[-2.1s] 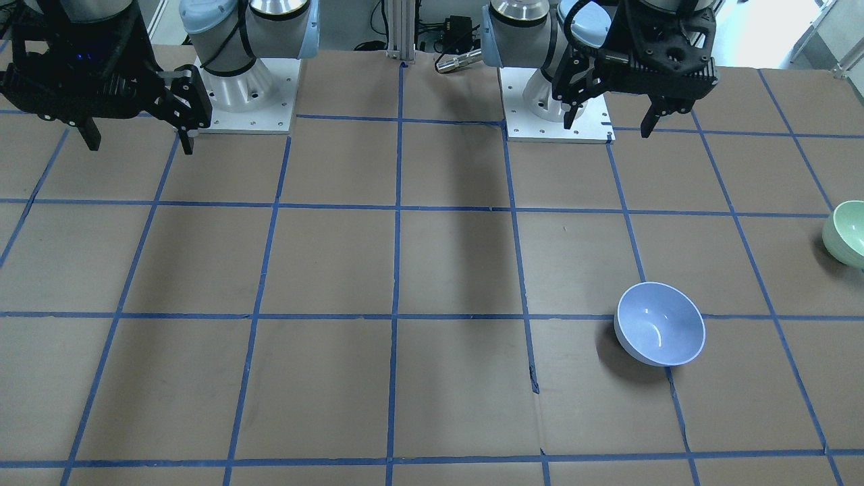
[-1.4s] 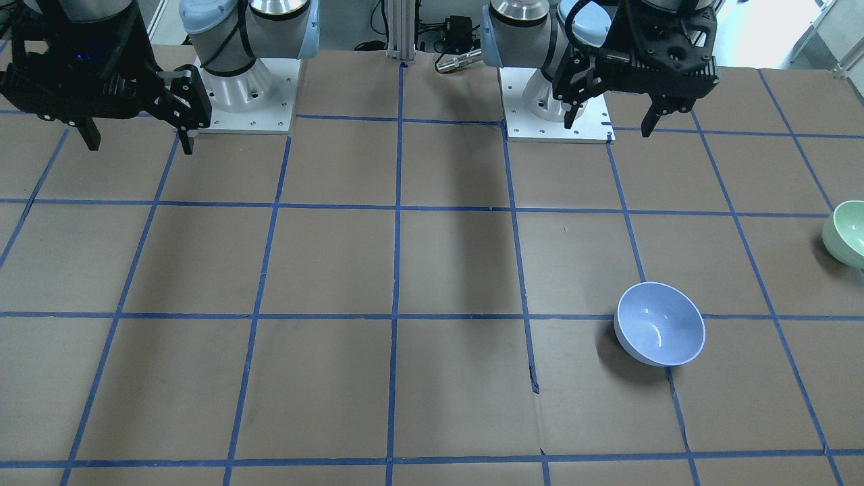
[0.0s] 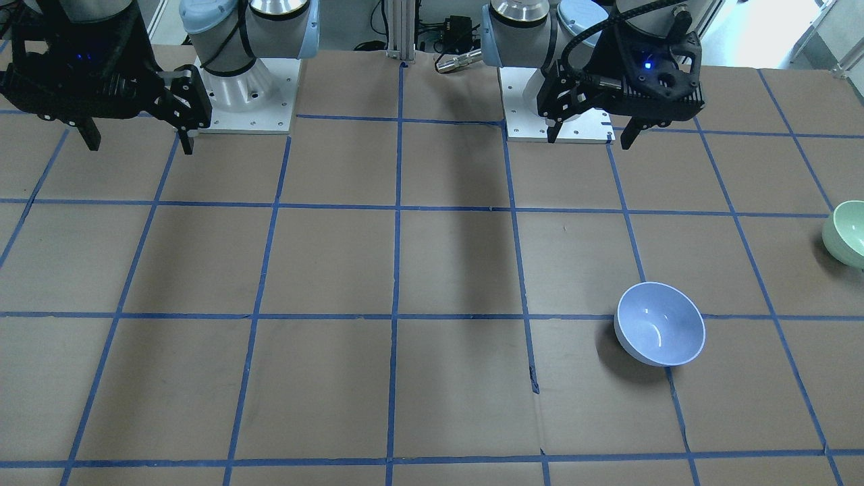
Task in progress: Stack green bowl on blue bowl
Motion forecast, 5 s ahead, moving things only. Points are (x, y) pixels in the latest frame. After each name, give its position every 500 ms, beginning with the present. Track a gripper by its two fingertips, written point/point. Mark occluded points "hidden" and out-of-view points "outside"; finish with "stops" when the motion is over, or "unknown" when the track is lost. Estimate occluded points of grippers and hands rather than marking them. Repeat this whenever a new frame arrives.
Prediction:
robot's left gripper: (612, 145)/(545, 138) (622, 145)/(557, 141) (645, 147)/(580, 147) (668, 148)/(603, 150) (732, 161)/(669, 162) (808, 175)/(748, 170) (860, 172)/(803, 165) outside/(837, 163) outside/(854, 158) outside/(840, 155) outside/(843, 166)

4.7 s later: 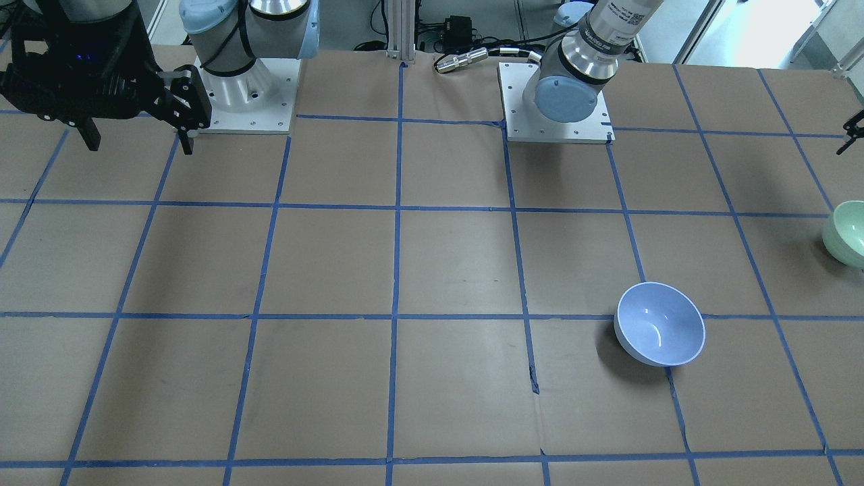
robot's left gripper: outside/(840, 157) outside/(845, 172) outside/(835, 183) (853, 221)/(824, 189) (850, 221)/(825, 194) (846, 218)/(832, 203) (841, 213)/(837, 209) (841, 211)/(839, 210) (841, 211)/(839, 210) (841, 211)/(840, 210) (857, 208)/(855, 207)

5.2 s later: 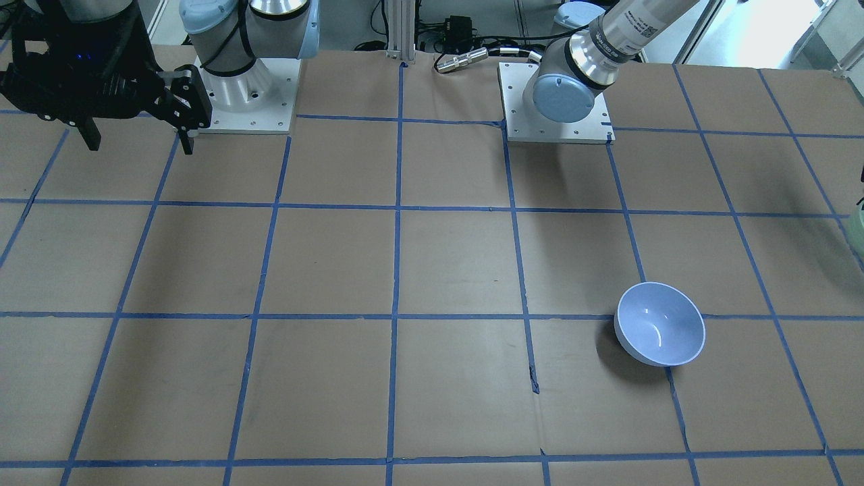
green bowl: (863, 236) (831, 274) (798, 311) (761, 326) (720, 318) (690, 311) (685, 303) (677, 298) (667, 301) (667, 316) (667, 317)
robot's left gripper: (863, 213)/(862, 211) (856, 240)/(854, 238) (800, 276)/(798, 274) (712, 283)/(710, 280) (665, 277)/(664, 274) (666, 272)/(665, 269) (666, 264)/(665, 262) (659, 263)/(658, 261) (663, 276)/(653, 251) (670, 280)/(654, 243) (691, 271)/(669, 234)

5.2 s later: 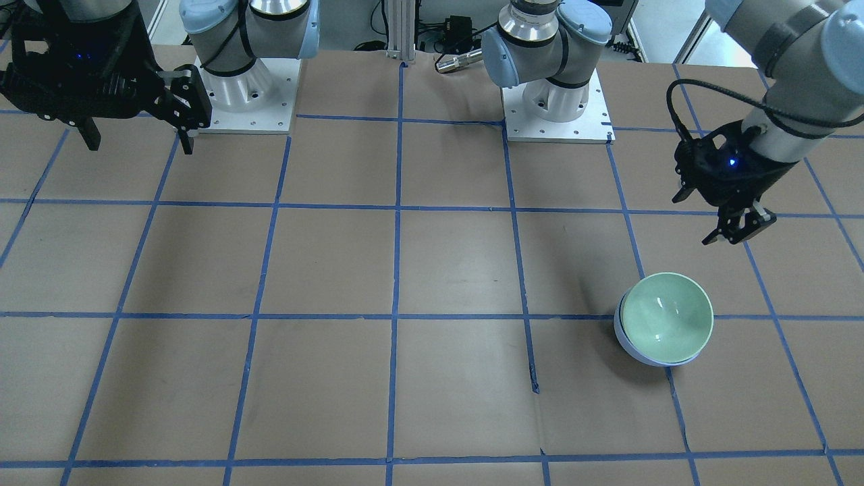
robot's left gripper: (704, 246)/(677, 207) (695, 203)/(650, 171) (675, 169)/(615, 155) (651, 150)/(588, 147) (620, 147)/(556, 147) (628, 147)/(561, 145) (630, 138)/(563, 137) (627, 136)/(561, 134) (624, 139)/(559, 138) (625, 141)/(560, 140) (633, 138)/(566, 137)

